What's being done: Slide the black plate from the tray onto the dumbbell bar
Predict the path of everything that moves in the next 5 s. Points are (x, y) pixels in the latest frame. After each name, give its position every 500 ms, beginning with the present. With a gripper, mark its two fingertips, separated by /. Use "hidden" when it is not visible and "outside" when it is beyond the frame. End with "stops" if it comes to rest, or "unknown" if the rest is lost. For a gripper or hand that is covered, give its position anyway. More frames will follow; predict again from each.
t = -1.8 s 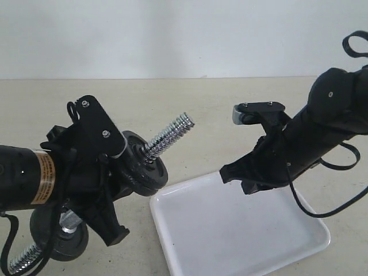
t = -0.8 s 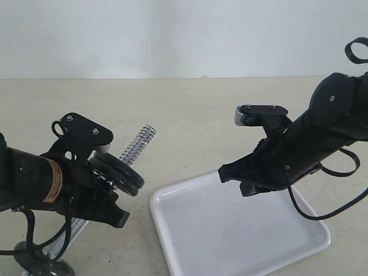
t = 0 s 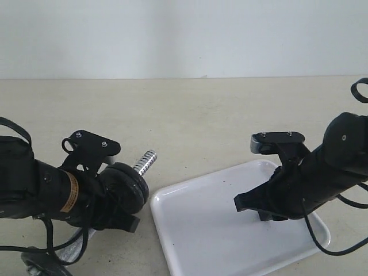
black weight plate: (128, 182) (133, 176) (136, 171) (127, 174) (118, 177) (113, 179) (113, 179) (113, 179) (112, 178) stops
chrome dumbbell bar: (86, 227) (108, 224) (125, 222) (125, 228) (124, 234) (124, 238) (124, 238) (124, 238) (123, 238) (122, 238) (120, 239)
robot's left gripper: (110, 209)/(122, 215) (128, 208)/(141, 208) (136, 215)/(148, 211) (129, 217)/(142, 211) (133, 235)/(144, 225) (133, 234)/(144, 225) (133, 234)/(144, 225) (134, 235)/(145, 225) (130, 241)/(163, 215) (130, 241)/(163, 215) (123, 242)/(158, 220)

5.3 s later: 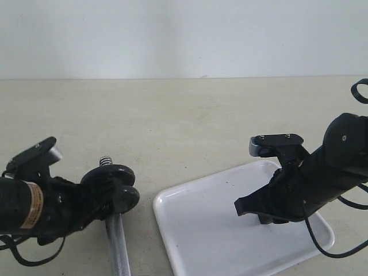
black weight plate: (108, 179) (104, 180) (98, 183) (90, 184) (77, 188) (78, 188) (98, 185) (111, 182) (106, 183) (95, 186) (85, 189)
chrome dumbbell bar: (117, 241) (111, 245) (103, 247) (93, 249) (76, 253) (76, 253) (101, 249) (116, 247) (111, 248) (97, 250) (82, 253)
robot's left gripper: (86, 225)/(127, 207) (75, 207)/(116, 187) (74, 211)/(114, 192) (58, 241)/(101, 222) (67, 243)/(108, 225) (69, 242)/(110, 224) (80, 232)/(119, 213) stops

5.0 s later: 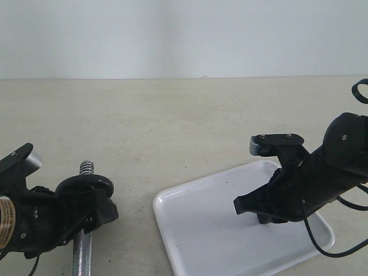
black weight plate: (85, 189) (86, 189) (89, 189) (97, 188) (99, 187) (91, 190) (89, 191) (93, 189) (88, 190) (78, 192) (66, 194)
chrome dumbbell bar: (82, 253) (83, 253) (87, 253) (96, 251) (97, 251) (87, 253) (84, 254) (89, 254) (82, 255) (71, 257) (57, 259)
robot's left gripper: (77, 233)/(117, 214) (78, 232)/(117, 214) (80, 232)/(120, 213) (86, 222)/(125, 203) (84, 222)/(124, 203) (82, 223)/(122, 204) (78, 224)/(118, 206) (87, 209)/(125, 190) (70, 168)/(105, 147) outside outside

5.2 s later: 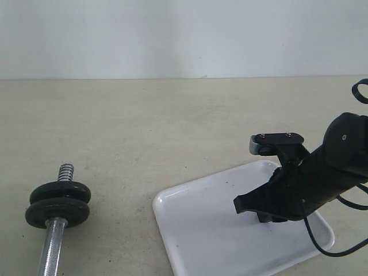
black weight plate: (60, 195) (51, 196) stops
chrome dumbbell bar: (50, 260) (40, 261) stops
robot's right gripper: (260, 217)/(261, 217) (260, 217)/(261, 217) (260, 217)/(261, 217) (260, 219)/(261, 219) (260, 225)/(262, 225) (248, 203)/(249, 203) (244, 42)/(246, 42) outside stops

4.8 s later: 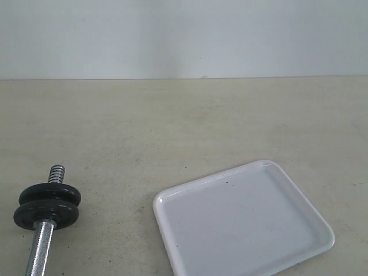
robot's right gripper: outside outside outside outside (358, 193)/(360, 193) outside outside outside outside outside outside

